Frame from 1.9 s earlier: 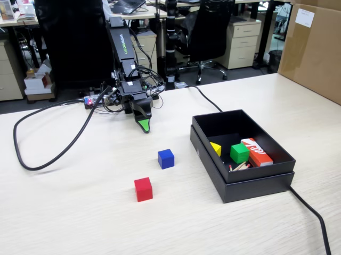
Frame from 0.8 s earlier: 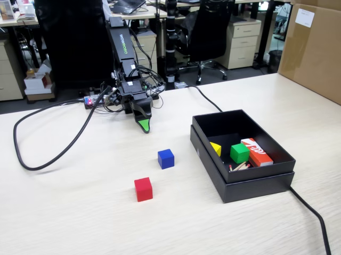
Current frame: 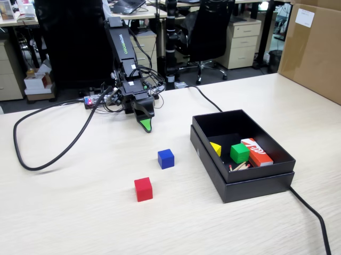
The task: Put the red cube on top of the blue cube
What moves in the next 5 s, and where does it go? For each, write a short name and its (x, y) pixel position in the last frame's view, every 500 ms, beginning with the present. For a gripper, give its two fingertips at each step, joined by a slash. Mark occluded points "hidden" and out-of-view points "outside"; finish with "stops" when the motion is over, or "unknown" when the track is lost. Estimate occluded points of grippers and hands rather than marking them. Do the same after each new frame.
red cube: (143, 189) (143, 189) (143, 189) (143, 189) (143, 189) (143, 189) (143, 189) (143, 189) (143, 189) (142, 186) (138, 173)
black robot gripper: (149, 132)/(151, 116) (147, 129)/(151, 117) (145, 127)/(150, 121) (142, 140)/(147, 141) (137, 166)/(142, 174) (138, 180)/(141, 191) (141, 182)/(145, 196) (143, 183)/(149, 195) (142, 183)/(147, 196) (141, 183)/(144, 195) (137, 171)/(139, 182)

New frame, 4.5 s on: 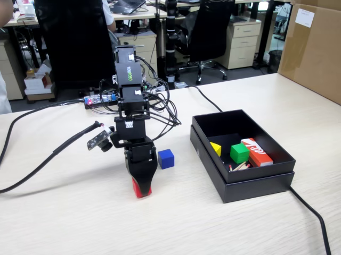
red cube: (142, 186) (138, 173) (151, 139) (159, 131) (162, 137) (163, 142) (164, 142) (164, 142) (165, 148) stops
black robot gripper: (141, 183)/(144, 195) (137, 171)/(139, 182) (149, 139)/(153, 148) (157, 131)/(162, 140) (160, 137)/(165, 146) (161, 141)/(166, 150) (162, 141)/(167, 150) (162, 141)/(167, 150) (163, 142)/(168, 150) (162, 139)/(170, 141) (150, 131)/(156, 127)

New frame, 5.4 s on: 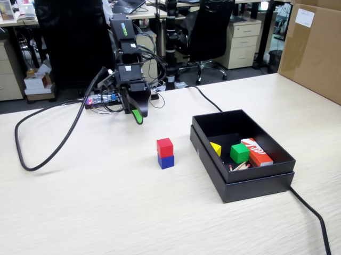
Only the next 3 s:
black robot gripper: (140, 124)/(144, 116) (140, 133)/(143, 120) stops

